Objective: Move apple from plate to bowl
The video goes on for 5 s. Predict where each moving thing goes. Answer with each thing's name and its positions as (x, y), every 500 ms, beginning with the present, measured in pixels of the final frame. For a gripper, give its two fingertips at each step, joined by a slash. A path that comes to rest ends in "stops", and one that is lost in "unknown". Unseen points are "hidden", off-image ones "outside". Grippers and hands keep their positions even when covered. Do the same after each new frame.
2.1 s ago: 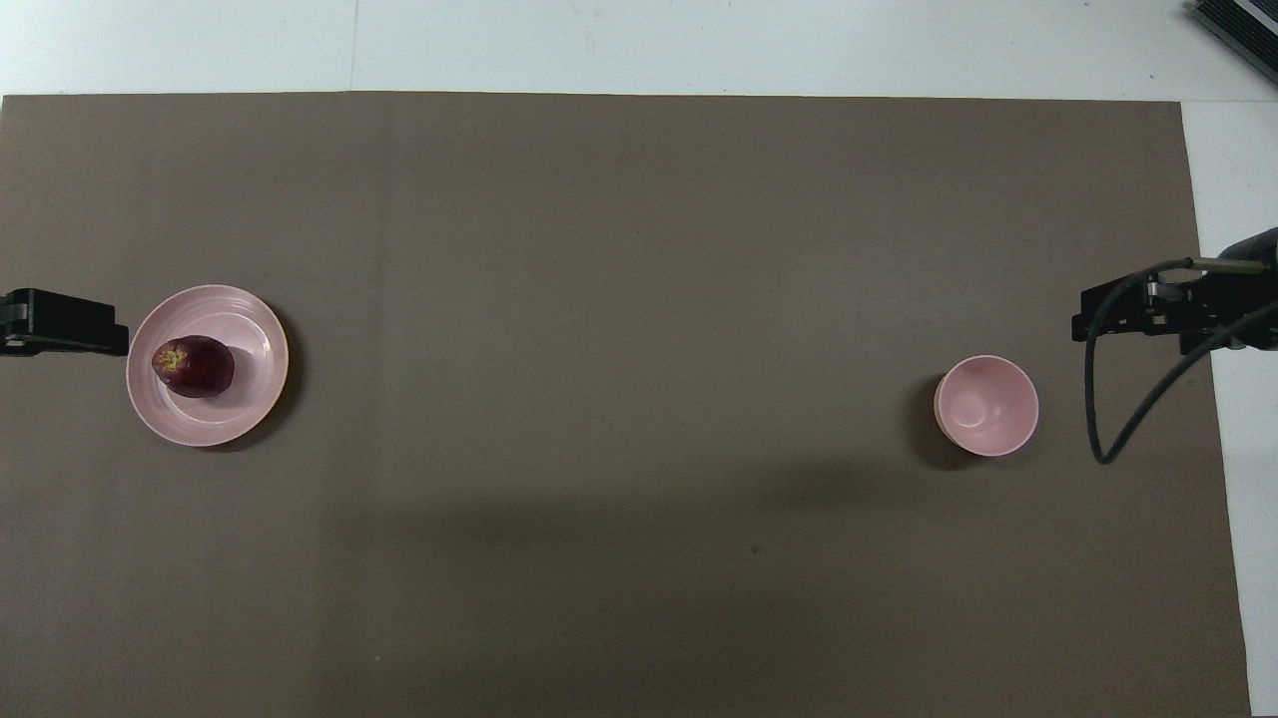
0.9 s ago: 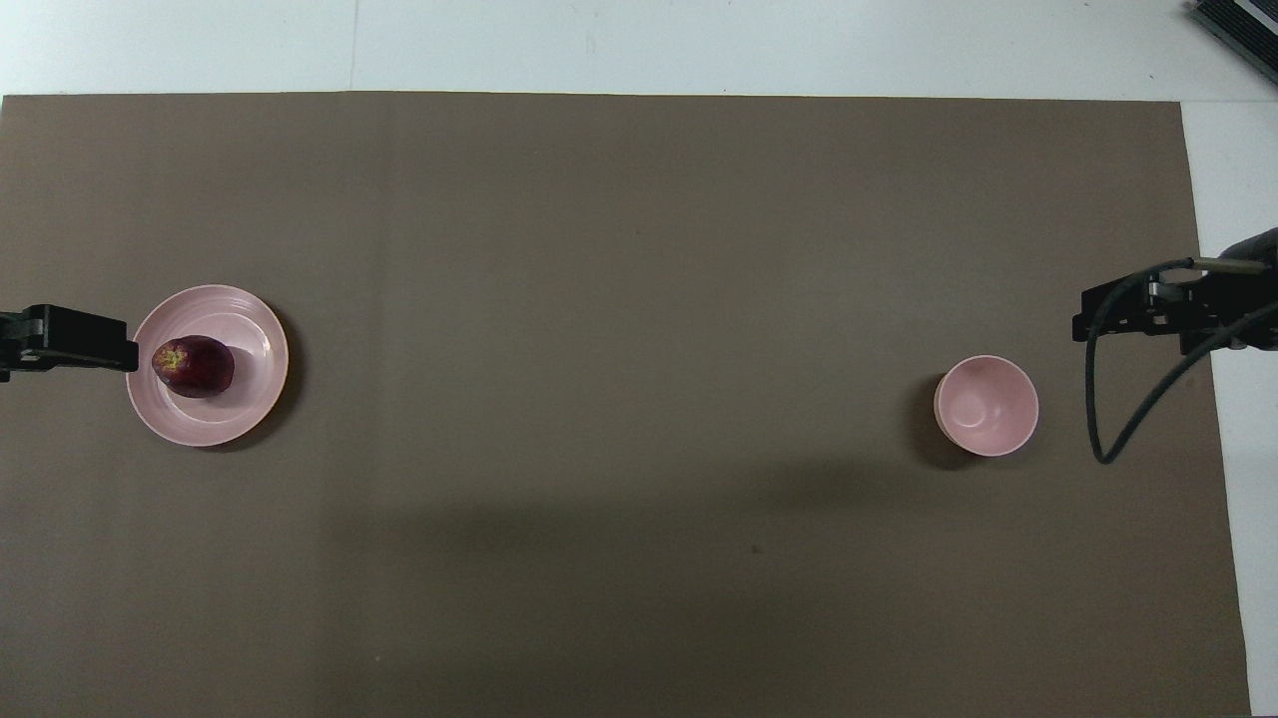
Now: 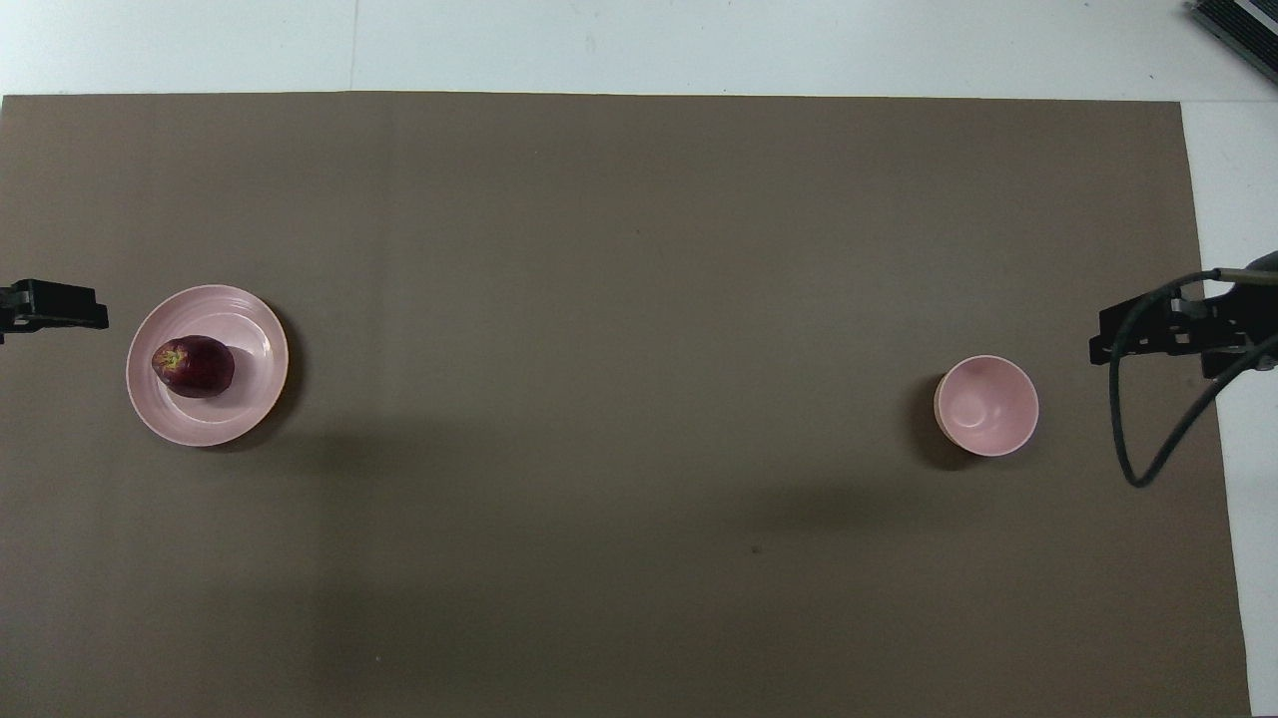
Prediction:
dark red apple: (194, 365) (194, 365) (194, 365) (194, 365) (194, 365) (194, 365) (204, 347) (225, 323) (306, 307) (411, 303) (441, 302)
robot's left gripper: (95, 316)/outside (167, 334)/(86, 346) (207, 346)/(134, 357) (223, 355)/(151, 366) (224, 355)/(155, 366) (218, 355)/(164, 364) (216, 341)/(163, 347) (250, 306)/(204, 321) (331, 287)/(299, 310) (435, 283)/(408, 308) (461, 273)/(440, 302)
robot's right gripper: (1205, 366)/(1099, 353) (1207, 359)/(1101, 346) (1207, 359)/(1101, 346) (1207, 359)/(1101, 346) (1207, 359)/(1100, 346) (1202, 359)/(1095, 347) (1138, 385)/(1039, 381) (998, 408)/(919, 403) (862, 429)/(783, 410) (721, 443)/(653, 377) (632, 459)/(586, 363)

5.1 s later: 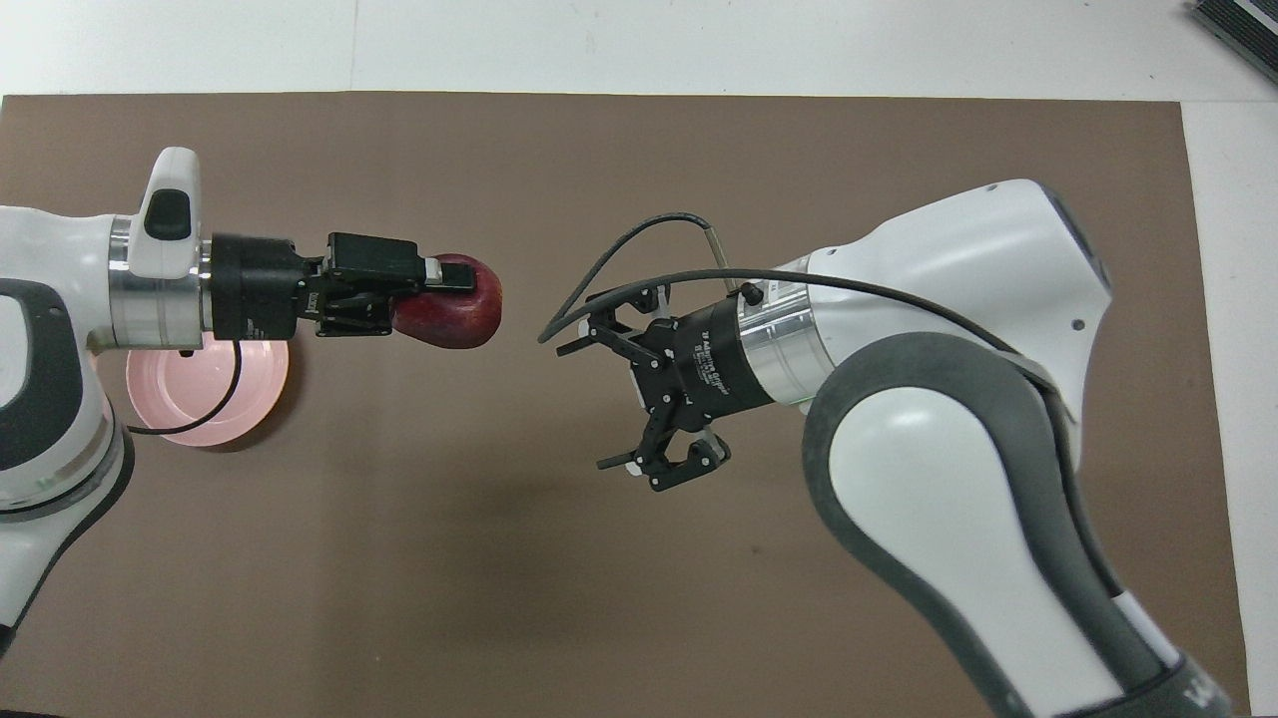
dark red apple: (447, 301) (472, 365) (498, 377) (518, 368) (524, 363) (525, 367) (527, 367) (640, 361) (783, 361) (933, 372) (1022, 410)
robot's left gripper: (468, 279)/(449, 308) (493, 345)/(473, 366) (519, 361)/(496, 379) (536, 347)/(510, 365) (550, 346)/(522, 363) (548, 349)/(520, 366) (550, 352)/(517, 375) (530, 346)/(490, 372) (415, 354)/(340, 363) (278, 357)/(178, 356) (208, 355)/(94, 349)
robot's right gripper: (604, 458)/(566, 356) (573, 441)/(561, 334) (575, 395)/(579, 292) (559, 409)/(561, 306) (536, 419)/(537, 322) (532, 413)/(533, 329) (533, 416)/(532, 333) (654, 406)/(643, 329) (798, 395)/(773, 328) (955, 392)/(910, 340) (1056, 429)/(1006, 384)

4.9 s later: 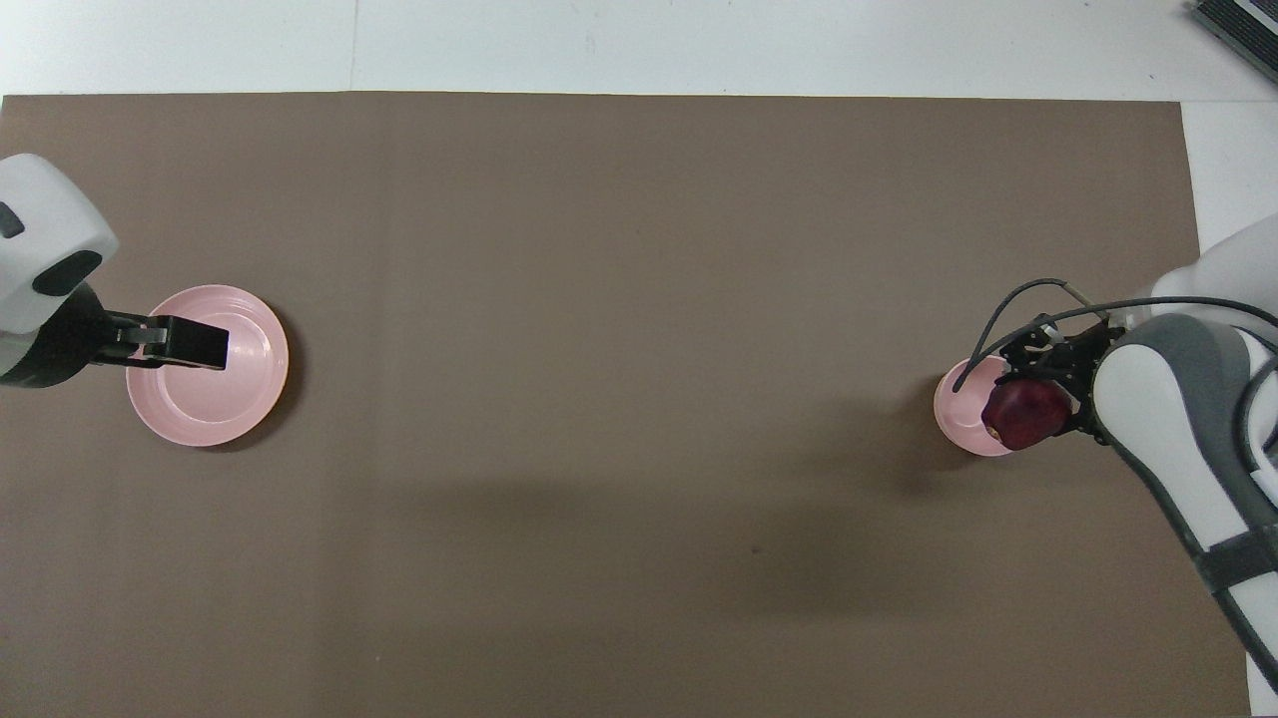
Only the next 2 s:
dark red apple: (1026, 411) (1006, 405) (990, 403) stops
robot's left gripper: (216, 354)/(103, 350) (174, 355)/(63, 353) (159, 353)/(43, 352) (153, 361)/(36, 360) (150, 360)/(33, 359)
robot's right gripper: (1049, 424)/(999, 379) (1030, 440)/(984, 399) (1076, 392)/(1010, 342) (1158, 318)/(1069, 303) (1208, 321)/(1103, 315)

